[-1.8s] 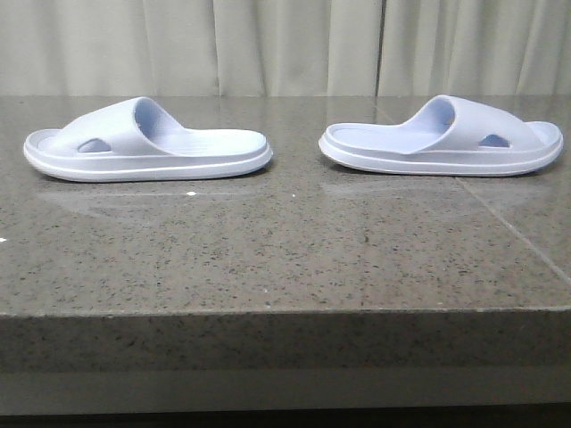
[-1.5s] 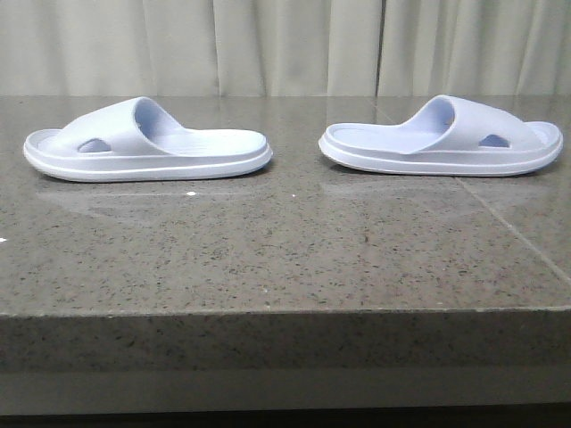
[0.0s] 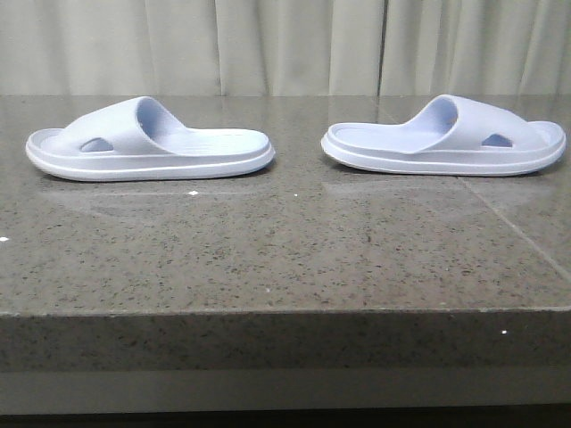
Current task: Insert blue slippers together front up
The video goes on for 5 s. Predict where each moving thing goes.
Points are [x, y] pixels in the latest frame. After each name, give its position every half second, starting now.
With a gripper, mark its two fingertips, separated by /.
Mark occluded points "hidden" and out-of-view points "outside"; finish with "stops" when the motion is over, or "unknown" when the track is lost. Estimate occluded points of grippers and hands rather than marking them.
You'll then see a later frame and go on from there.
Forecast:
light blue slipper: [147, 147] [147, 147] [147, 147] [147, 147] [147, 147] [152, 147] [164, 146] [181, 146] [174, 120] [168, 48] [171, 9]
left gripper: outside outside outside outside outside [47, 118]/[11, 155] [69, 124]/[39, 158] [91, 134]/[69, 161] [84, 95]/[67, 111] outside outside

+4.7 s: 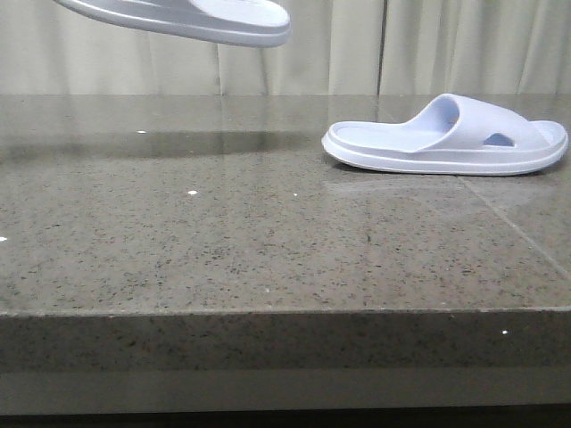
light blue slipper: [171, 9] [171, 9] [170, 10] [170, 10] [170, 10] [170, 10] [170, 10] [170, 10] [186, 4] [233, 0] [242, 0]
light blue slipper: [444, 142] [444, 142] [444, 142] [444, 142] [443, 142] [434, 141] [428, 141] hidden hidden hidden hidden
right gripper: outside outside outside [537, 110]/[569, 145] [541, 133]/[566, 153] [526, 131]/[549, 148] [517, 129]/[539, 144] outside outside outside outside

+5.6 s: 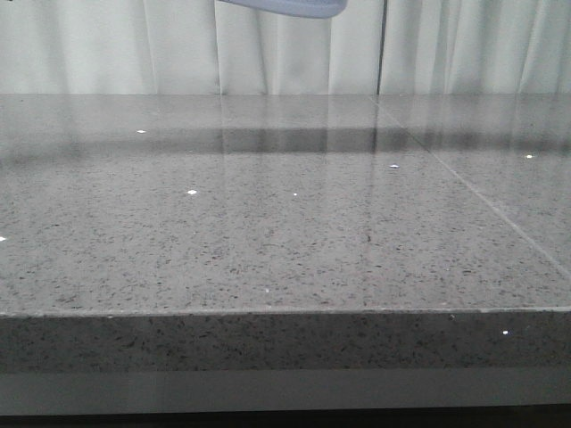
light blue slipper: [254, 0] [228, 0] [241, 1] [242, 12] [229, 29] [227, 47] [224, 108] [217, 149] [215, 156] stops
light blue slipper: hidden hidden hidden [303, 0] [306, 15] [317, 34] [315, 80] [306, 109] [302, 110] stops
left gripper: outside outside outside outside outside [145, 1]/[123, 12] [133, 70]/[112, 83] outside outside outside outside
right gripper: outside outside outside [379, 0]/[387, 16] [403, 0]/[409, 11] outside outside outside outside outside outside

